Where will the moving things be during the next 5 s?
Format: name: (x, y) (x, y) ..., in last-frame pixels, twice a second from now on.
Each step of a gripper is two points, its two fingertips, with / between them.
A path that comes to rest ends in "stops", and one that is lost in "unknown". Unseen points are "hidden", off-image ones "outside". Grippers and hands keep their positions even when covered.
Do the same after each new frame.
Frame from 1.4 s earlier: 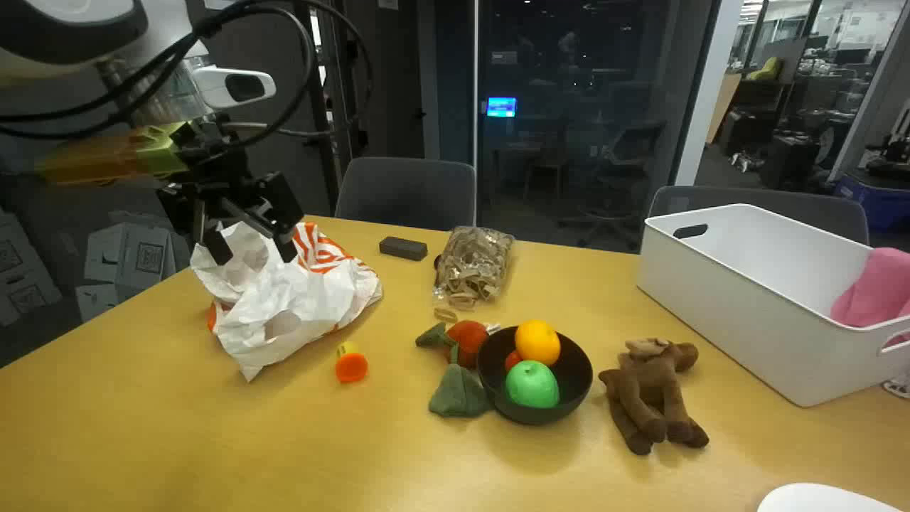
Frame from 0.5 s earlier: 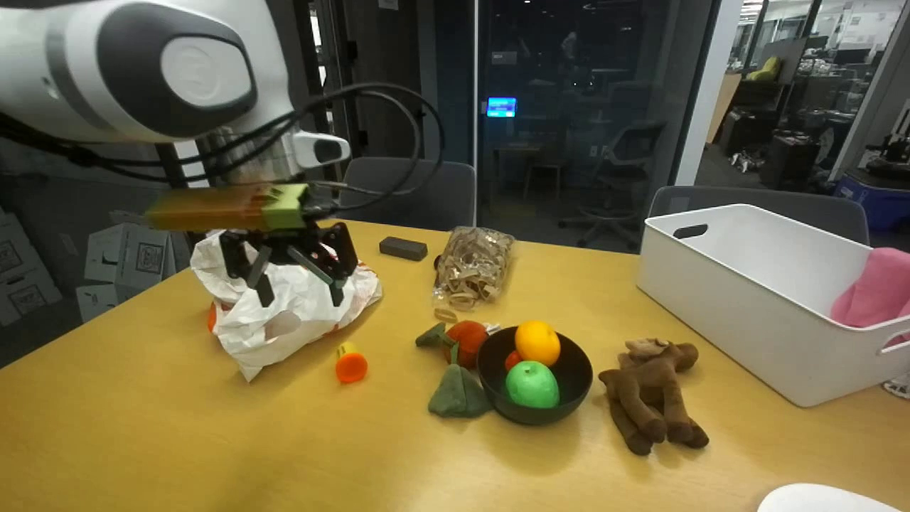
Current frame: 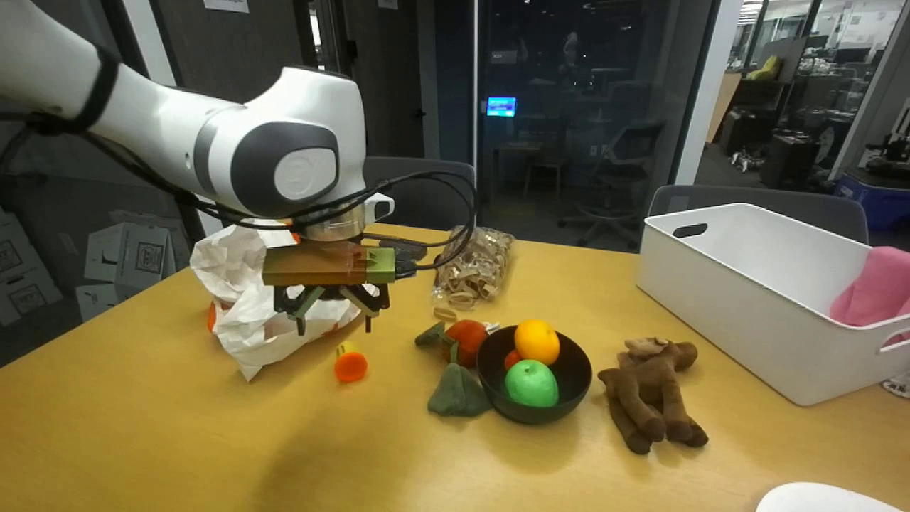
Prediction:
white and orange plastic bag: (283, 296) (283, 296) (283, 296) (283, 296) (283, 296) (283, 296) (283, 296) (285, 297) (298, 286) (317, 279) (322, 276)
small yellow tub with orange lid: (350, 363) (350, 363) (350, 363) (353, 362) (344, 326) (325, 272) (262, 264) (251, 285) (299, 286) (343, 271) (341, 280)
gripper: (366, 330)/(305, 333) (377, 341)/(322, 347) (381, 350)/(329, 352) (376, 366)/(337, 366) (372, 339)/(349, 341) (341, 272)/(318, 278) (268, 261)/(245, 265) (250, 291)/(227, 290) (304, 288)/(286, 294) (351, 268)/(336, 279) (350, 273)/(333, 283)

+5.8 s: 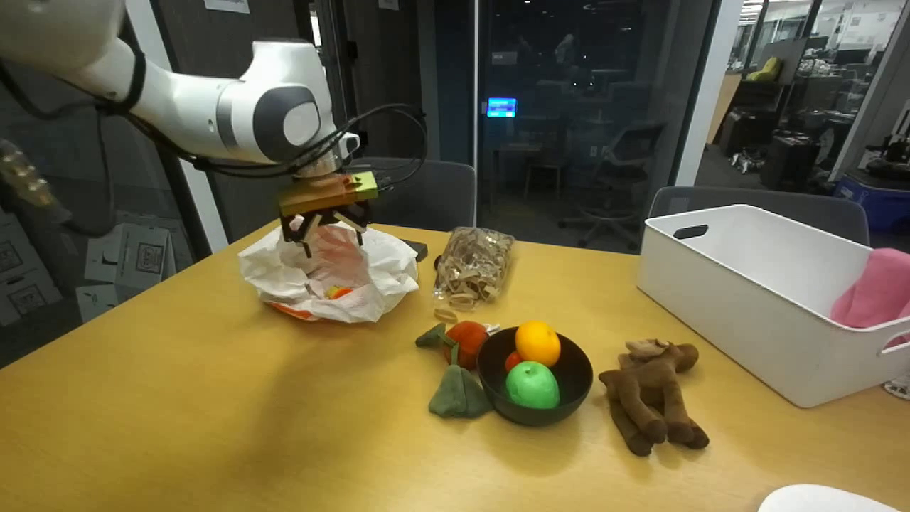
red plush radish with green leaves: (458, 366) (458, 366) (458, 366) (458, 366) (458, 367) (457, 364) (455, 360) (408, 307) (338, 273) (312, 275) (303, 288)
gripper: (359, 243)/(312, 254) (385, 243)/(328, 243) (450, 293)/(397, 286) (464, 333)/(414, 329) (485, 347)/(435, 348) (471, 351)/(442, 348) (462, 345)/(453, 343) (419, 290)/(410, 289) (334, 251)/(325, 252) (290, 256)/(280, 258) (299, 277)/(291, 279)

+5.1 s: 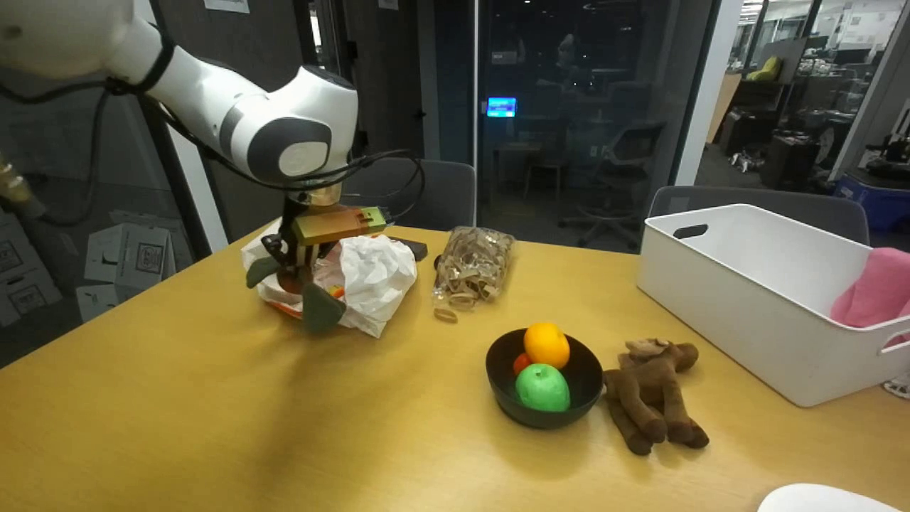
white and orange plastic bag: (330, 277) (331, 278) (333, 279) (348, 286) (346, 295) (344, 297) stops
small yellow tub with orange lid: (336, 294) (339, 294) (343, 294) (362, 299) (353, 316) (349, 320) stops
red plush radish with green leaves: (301, 290) (330, 289) (358, 289) (380, 296) (375, 309) (373, 313) (364, 318) stops
gripper: (303, 276)/(295, 278) (331, 274)/(324, 276) (375, 279)/(369, 282) (402, 292)/(396, 294) (386, 309)/(379, 310) (391, 313)/(364, 312) (363, 273)/(312, 260) (398, 245)/(342, 234) (483, 287)/(428, 271) (543, 329)/(488, 312) (573, 343)/(518, 332)

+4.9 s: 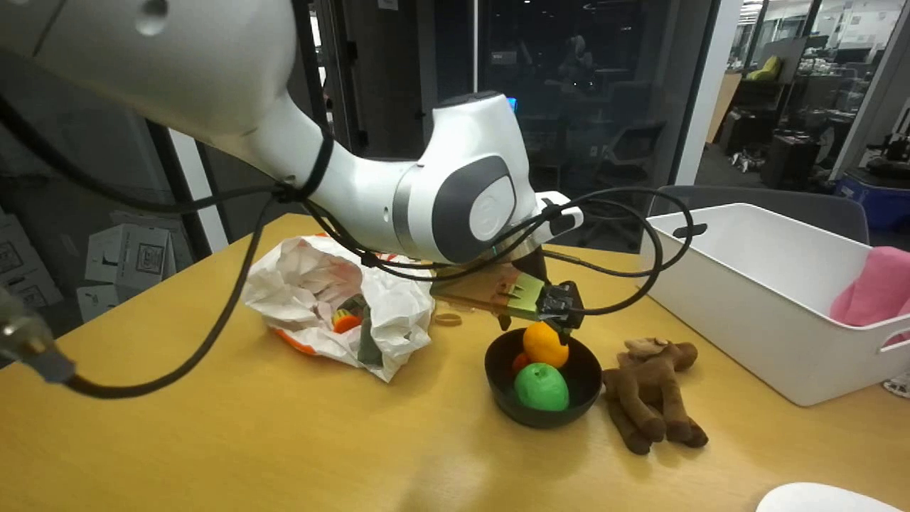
orange fruit: (546, 344) (546, 344) (540, 341) (521, 329) (445, 293) (350, 289) (331, 295) (345, 296) stops
gripper: (563, 342)/(508, 330) (576, 343)/(523, 332) (561, 350)/(520, 339) (551, 335)/(513, 326) (466, 294)/(429, 291) (364, 289)/(326, 288) (334, 295)/(294, 296) (375, 285)/(342, 296) (377, 279)/(337, 294) (366, 272)/(320, 282) (383, 255)/(330, 257)

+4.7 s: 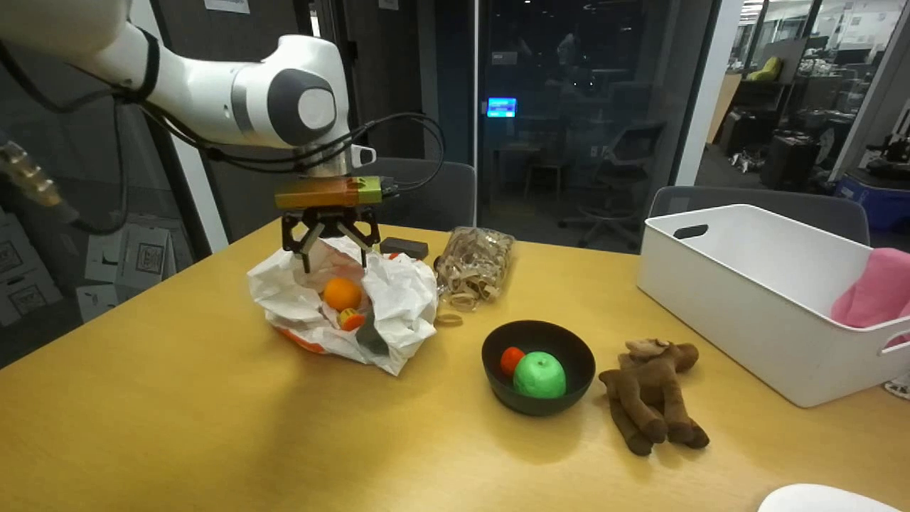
green apple: (539, 375) (539, 375) (539, 375) (539, 375) (539, 375) (537, 374) (520, 336) (482, 300) (417, 301) (352, 302) (339, 299)
gripper: (364, 266)/(312, 271) (410, 264)/(356, 261) (491, 312)/(439, 296) (540, 353)/(491, 332) (563, 375)/(515, 354) (566, 378)/(525, 358) (549, 351)/(517, 336) (490, 270)/(458, 267) (380, 263)/(348, 260) (330, 283)/(294, 282) (362, 283)/(329, 290)

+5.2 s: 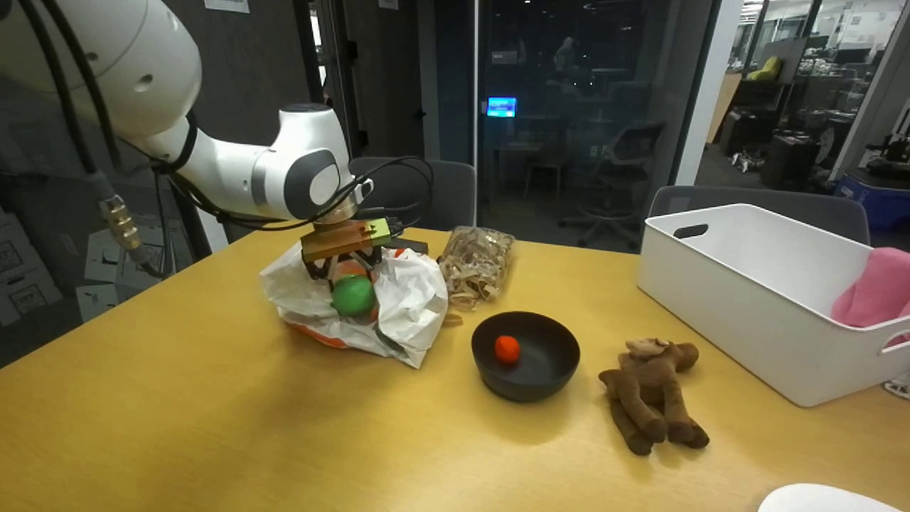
small red fruit: (506, 350) (506, 350) (506, 350) (506, 350) (506, 350) (506, 350) (506, 350) (506, 350) (507, 350) (502, 340) (457, 283)
gripper: (368, 280)/(335, 289) (371, 285)/(326, 294) (361, 267)/(306, 270) (419, 259)/(364, 254) (481, 297)/(430, 276) (517, 320)/(477, 290) (531, 353)/(499, 315) (528, 372)/(499, 332) (528, 371)/(504, 339) (524, 360)/(509, 341) (509, 286)/(489, 275)

